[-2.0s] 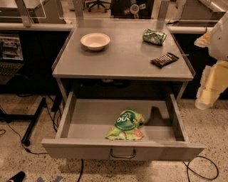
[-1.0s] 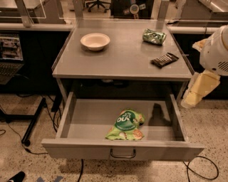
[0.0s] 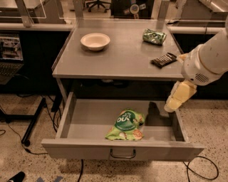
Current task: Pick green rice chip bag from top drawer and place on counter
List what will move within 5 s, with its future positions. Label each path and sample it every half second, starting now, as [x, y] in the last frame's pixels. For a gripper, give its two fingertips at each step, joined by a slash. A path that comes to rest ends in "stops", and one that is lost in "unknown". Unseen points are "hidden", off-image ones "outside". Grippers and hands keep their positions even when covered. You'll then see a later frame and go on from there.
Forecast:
robot gripper: [168, 109]/[178, 58] [153, 119]/[162, 70] [138, 128]/[146, 83] [131, 127]/[139, 82] [129, 128]/[138, 84] [127, 129]/[139, 86] [123, 129]/[139, 88] [118, 133]/[134, 93] [112, 137]/[129, 99] [112, 137]/[128, 101] [114, 136]/[129, 101]

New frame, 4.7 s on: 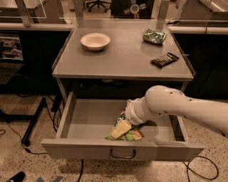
green rice chip bag: [126, 127] [126, 126] [125, 125] [125, 124] [125, 124] [124, 124] [123, 124] [121, 113] [120, 100] [118, 89] [117, 78]
robot gripper: [113, 137]/[128, 102] [114, 135]/[129, 101] [115, 133]/[128, 104] [115, 129]/[124, 109] [115, 127]/[122, 111] [115, 126]/[120, 112] [115, 125]/[119, 113] [114, 112]/[116, 101] [112, 97]/[113, 87] [109, 86]/[111, 77] [106, 75]/[109, 66]

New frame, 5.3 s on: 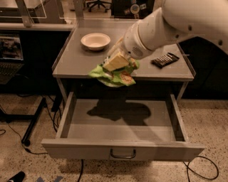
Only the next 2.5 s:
green rice chip bag: [115, 71] [114, 60] [114, 55] [115, 52] [116, 49] [114, 55]
robot gripper: [104, 67]/[108, 58] [103, 56]/[106, 49] [103, 50]/[106, 44] [104, 47]/[107, 41] [105, 43]/[108, 39] [106, 43]/[109, 36]

